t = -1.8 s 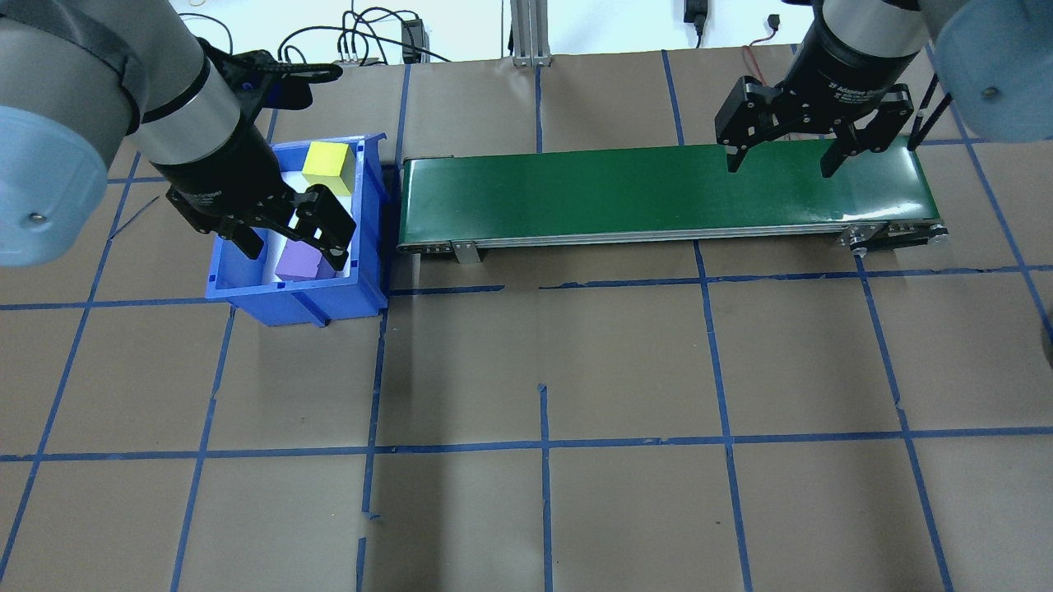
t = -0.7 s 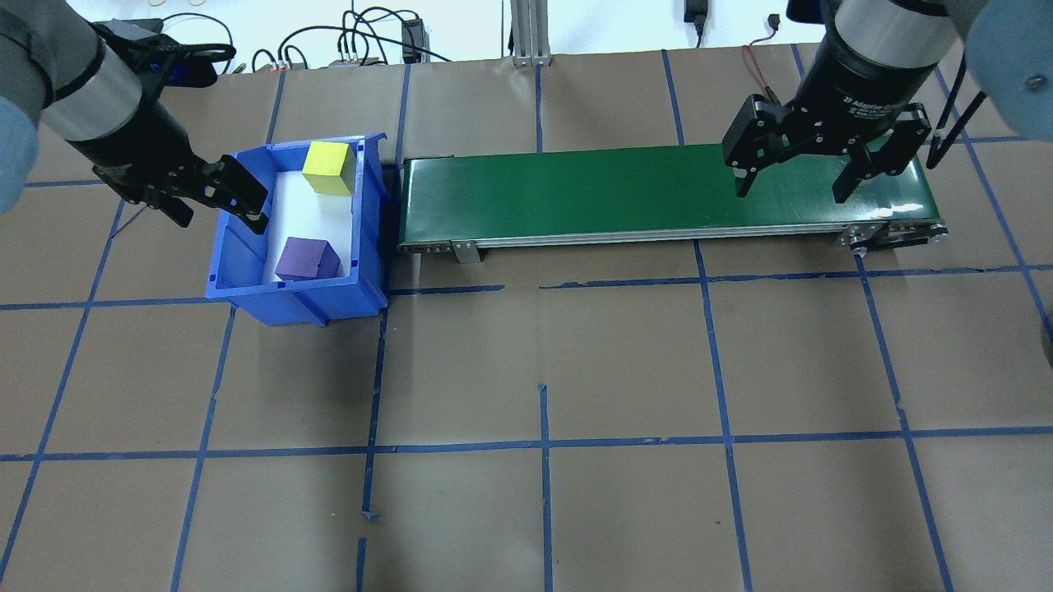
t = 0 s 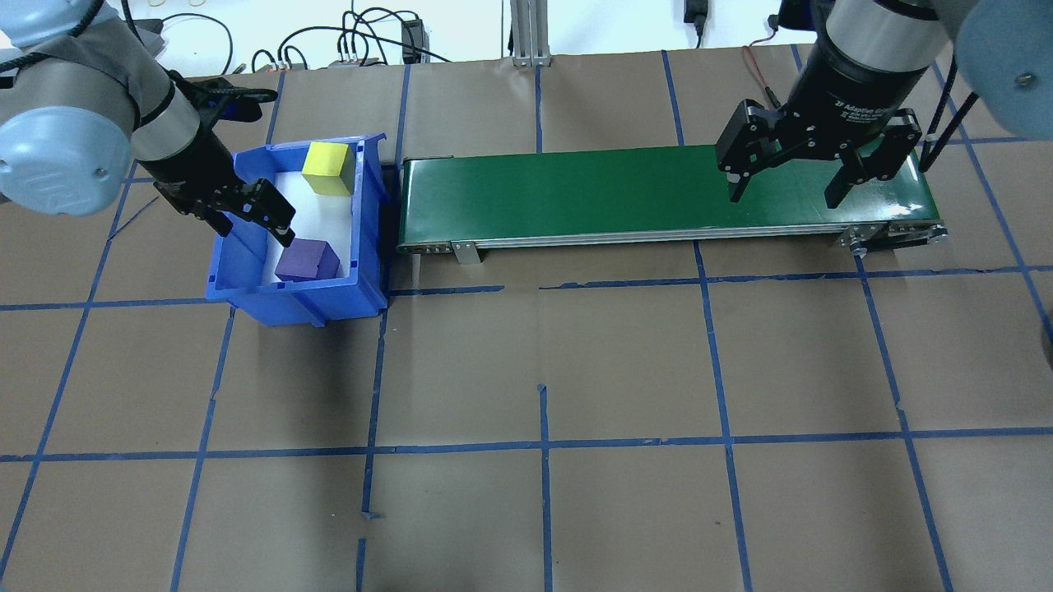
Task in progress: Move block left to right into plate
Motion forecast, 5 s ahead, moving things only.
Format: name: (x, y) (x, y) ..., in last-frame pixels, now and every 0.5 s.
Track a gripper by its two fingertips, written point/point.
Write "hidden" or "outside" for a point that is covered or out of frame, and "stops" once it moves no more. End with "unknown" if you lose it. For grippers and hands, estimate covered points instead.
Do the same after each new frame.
purple block: (306, 261) (306, 261) (304, 261) (288, 227) (335, 185) (405, 172) (437, 180) (460, 187) (492, 185) (520, 184) (544, 184)
robot's left gripper: (247, 238)/(302, 247) (266, 252)/(316, 260) (299, 275)/(323, 279) (286, 234)/(299, 236) (333, 178)/(350, 180) (416, 165)/(449, 167) (417, 174)/(473, 177) (385, 160)/(444, 164) (290, 144)/(350, 147) (266, 159)/(324, 157) (285, 169)/(340, 159)
robot's right gripper: (732, 194)/(823, 201) (738, 190)/(830, 196) (736, 195)/(828, 201) (735, 193)/(827, 199) (738, 194)/(829, 201) (739, 195)/(830, 201) (738, 195)/(830, 201) (752, 190)/(843, 196) (798, 179)/(885, 186) (828, 161)/(902, 161) (833, 167)/(901, 164)

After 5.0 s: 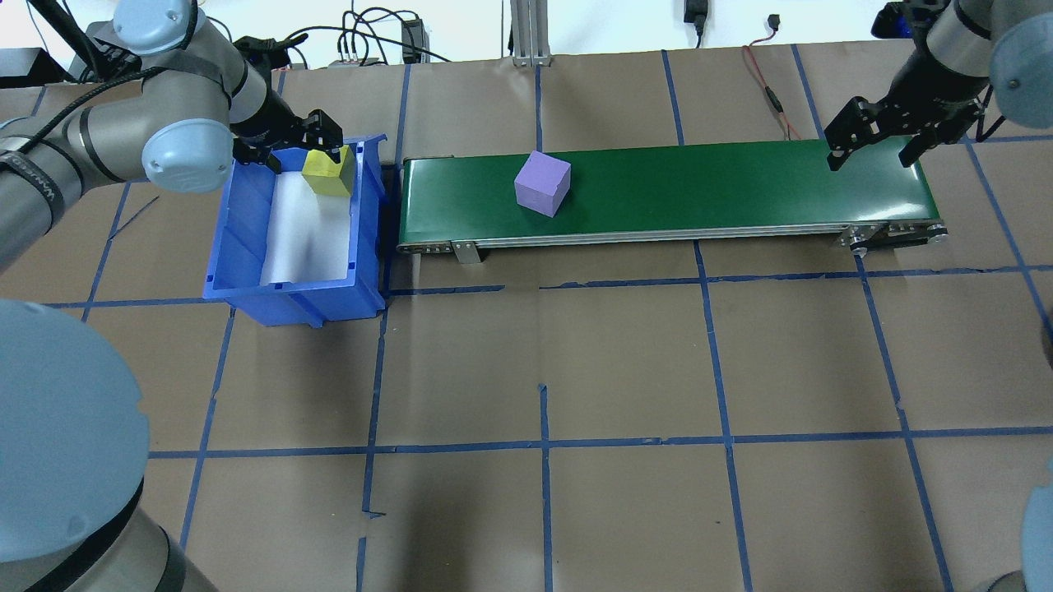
purple block: (543, 184) (564, 182) (588, 181) (610, 180) (632, 179) (656, 178) (676, 176) (699, 176) (722, 175) (745, 174) (764, 173)
yellow block: (329, 168) (329, 168) (329, 169) (343, 131) (375, 119) (440, 163) (459, 179) (481, 175) (503, 174) (525, 174) (544, 173)
robot's left gripper: (283, 169)/(338, 159) (306, 174)/(355, 165) (328, 179)/(345, 177) (315, 136)/(333, 134) (373, 119)/(393, 118) (413, 163)/(467, 163) (403, 171)/(460, 171) (285, 176)/(357, 176) (226, 219)/(306, 219) (223, 215)/(304, 214) (230, 212)/(308, 212)
robot's right gripper: (833, 166)/(901, 163) (826, 166)/(889, 162) (817, 176)/(878, 174) (815, 175)/(875, 174) (813, 173)/(874, 174) (808, 167)/(869, 177) (796, 157)/(854, 177) (788, 145)/(843, 169) (782, 140)/(835, 169) (779, 141)/(830, 171) (777, 136)/(828, 164)

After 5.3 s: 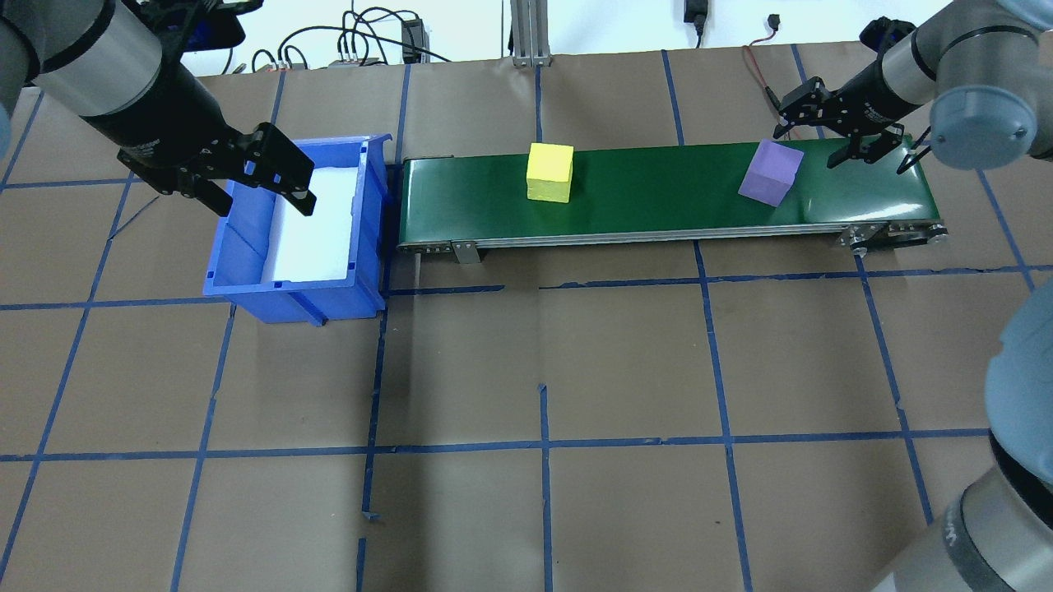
purple block: (770, 173) (801, 171) (840, 173) (882, 176) hidden hidden hidden hidden hidden hidden hidden
yellow block: (550, 173) (576, 171) (602, 169) (623, 169) (648, 167) (668, 166) (692, 166) (709, 165) (738, 164) (752, 163) (779, 163)
robot's left gripper: (237, 201)/(313, 199) (246, 200)/(322, 198) (216, 201)/(298, 199) (198, 205)/(282, 205) (195, 205)/(277, 210) (187, 202)/(267, 208) (177, 202)/(259, 206) (182, 203)/(268, 195) (208, 209)/(295, 199) stops
robot's right gripper: (775, 137)/(826, 165) (778, 158)/(806, 173) (829, 174)/(845, 177) (1041, 220)/outside outside outside outside (934, 181)/(1003, 193) (808, 136)/(863, 161) (761, 137)/(813, 165) (755, 150)/(801, 174)

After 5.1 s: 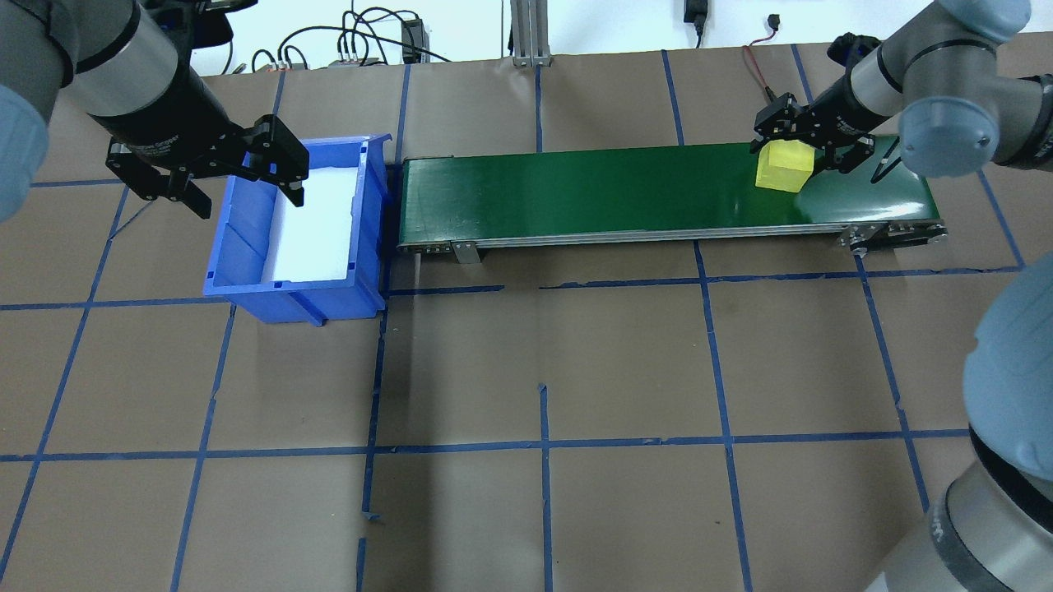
yellow block: (785, 163) (852, 171) (935, 179) hidden hidden hidden hidden hidden hidden hidden hidden
robot's right gripper: (759, 157)/(795, 175) (809, 171)/(828, 175) (987, 221)/(1008, 223) outside outside outside outside outside (1003, 312)/outside (798, 226)/(883, 230) (699, 215)/(793, 214)

